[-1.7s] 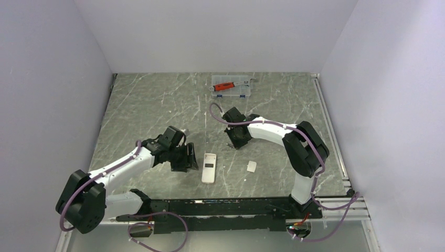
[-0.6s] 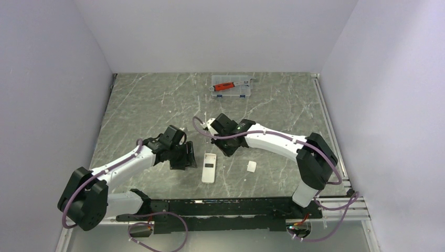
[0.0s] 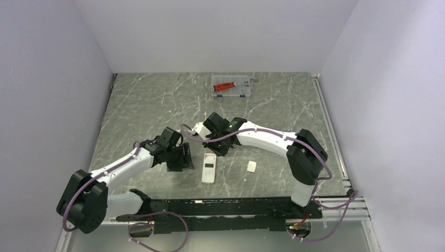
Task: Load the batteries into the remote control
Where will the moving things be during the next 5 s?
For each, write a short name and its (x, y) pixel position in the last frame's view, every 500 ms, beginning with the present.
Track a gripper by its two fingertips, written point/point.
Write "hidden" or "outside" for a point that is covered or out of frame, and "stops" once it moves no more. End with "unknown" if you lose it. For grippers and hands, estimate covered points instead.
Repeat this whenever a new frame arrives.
robot's left gripper: (182, 169)/(193, 167) (181, 171)/(192, 168) (181, 171)/(192, 167) (181, 171)/(192, 168) (181, 171)/(192, 168) (181, 171)/(192, 168) (181, 171)/(192, 167) (181, 171)/(192, 167) (184, 170)/(194, 167) (192, 159)/(195, 157) (197, 156)/(200, 155)

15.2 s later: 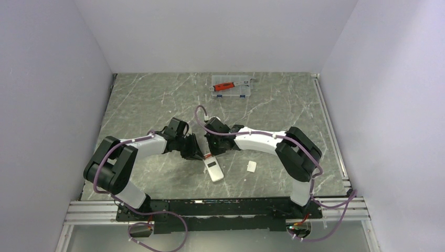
red battery: (207, 157) (207, 157) hidden hidden (208, 157) (209, 156) (209, 156) hidden (208, 157) (204, 160) (202, 166)
robot's left gripper: (202, 158)/(204, 158) (202, 159)/(204, 158) (202, 158)/(204, 157) (203, 155)/(204, 154) (201, 155)/(203, 154) (203, 150)/(206, 150) (213, 147)/(218, 146) (220, 148)/(222, 148) (217, 153)/(218, 153) (214, 155)/(215, 155) (210, 159)/(210, 159)
robot's right gripper: (211, 155)/(212, 155) (211, 155)/(211, 155) (210, 157)/(211, 157) (210, 157)/(212, 156) (212, 154)/(214, 153) (223, 170)/(223, 170) (219, 186)/(219, 186) (210, 188)/(210, 188) (211, 184)/(211, 184) (219, 180)/(219, 179) (222, 176)/(222, 176)

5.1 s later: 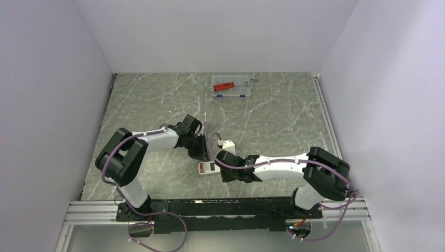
dark battery: hidden hidden hidden hidden (230, 145) (230, 145) (230, 146) (232, 150) (234, 155) (237, 162) (242, 173)
robot's left gripper: (208, 160)/(209, 160) (204, 164)/(205, 164) (201, 166)/(202, 166) (197, 165)/(199, 165) (190, 165)/(198, 164) (187, 166)/(198, 164) (186, 166)/(198, 164) (186, 166)/(198, 164) (188, 166)/(199, 164) (190, 164)/(201, 163) (192, 164)/(202, 162)
robot's right gripper: (223, 175)/(223, 175) (225, 172)/(226, 172) (225, 164)/(227, 163) (229, 143)/(237, 140) (227, 139)/(234, 136) (226, 144)/(231, 141) (228, 145)/(231, 144) (229, 143)/(230, 142) (231, 149)/(232, 149) (239, 162)/(240, 163) (241, 168)/(242, 169)

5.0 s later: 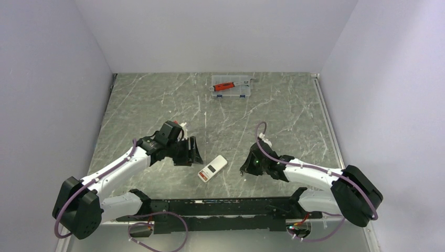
dark battery: (242, 173) (237, 171) (232, 170) (231, 169) (231, 169) (231, 169) (231, 169) (231, 171) stops
robot's right gripper: (241, 169)/(243, 169) (239, 167)/(242, 168) (237, 160)/(241, 160) (234, 159)/(234, 159) (228, 162)/(228, 162) (228, 164)/(229, 164) (229, 163)/(230, 163) (233, 165)/(233, 165) (235, 171)/(235, 171) (235, 174)/(236, 174) (233, 173)/(238, 170)

